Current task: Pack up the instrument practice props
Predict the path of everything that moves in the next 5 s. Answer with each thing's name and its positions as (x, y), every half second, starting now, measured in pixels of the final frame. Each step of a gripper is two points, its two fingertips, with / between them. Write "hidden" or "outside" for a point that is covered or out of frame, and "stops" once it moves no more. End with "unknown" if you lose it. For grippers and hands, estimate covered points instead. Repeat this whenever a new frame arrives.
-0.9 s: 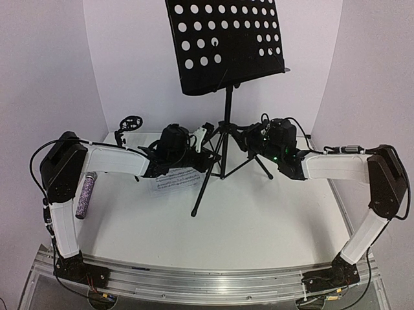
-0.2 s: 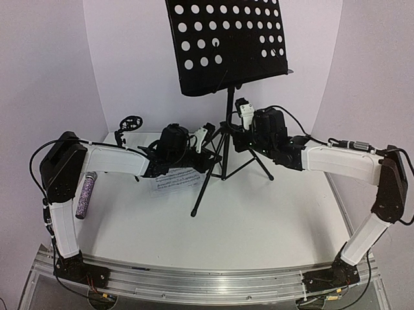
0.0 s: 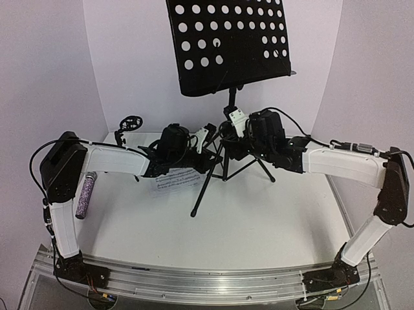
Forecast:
black tripod music stand: (232, 95) (232, 95) (234, 95) (238, 93) (239, 87) (237, 84) (235, 85) (236, 77) (240, 63) (247, 79) (244, 99)
robot's left gripper: (219, 158)/(220, 159) (219, 158)/(220, 159) (220, 159)/(221, 160) (221, 151)/(222, 152) (223, 145)/(225, 146) (223, 143)/(225, 144) (224, 142)/(226, 143) (225, 132)/(227, 133) (227, 111)/(229, 113) (238, 117)/(240, 117) (236, 140)/(238, 141)
robot's right gripper: (221, 142)/(238, 131) (255, 149)/(268, 139) (247, 151)/(254, 143) (240, 146)/(241, 145) (241, 142)/(243, 140) (242, 140)/(244, 139) (240, 139)/(242, 138) (239, 130)/(241, 128) (239, 109)/(242, 108) (243, 114)/(245, 114) (240, 136)/(242, 135)

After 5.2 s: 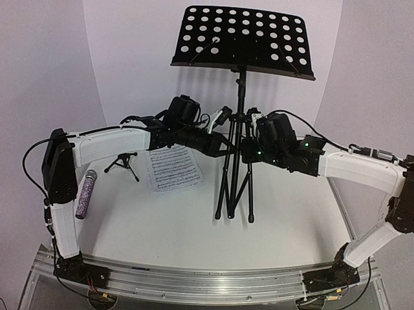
black tripod music stand: (242, 106) (237, 152) (245, 167) (248, 177) (244, 185) (239, 190) stops
robot's left gripper: (235, 151)/(237, 152) (227, 193)/(228, 193) (233, 208)/(234, 208) (236, 207)/(238, 206) (235, 209)/(237, 208) (232, 212)/(234, 211) (219, 213)/(235, 205) (199, 186)/(219, 174) (177, 180)/(197, 172) (142, 182)/(160, 188) (110, 173)/(130, 180)
robot's right gripper: (239, 146)/(242, 146) (232, 189)/(235, 189) (238, 207)/(241, 207) (242, 207)/(245, 207) (241, 210)/(243, 211) (225, 193)/(238, 198) (229, 203)/(250, 208) (221, 210)/(246, 215) (227, 214)/(241, 215) (231, 213)/(245, 213) (231, 199)/(256, 195)

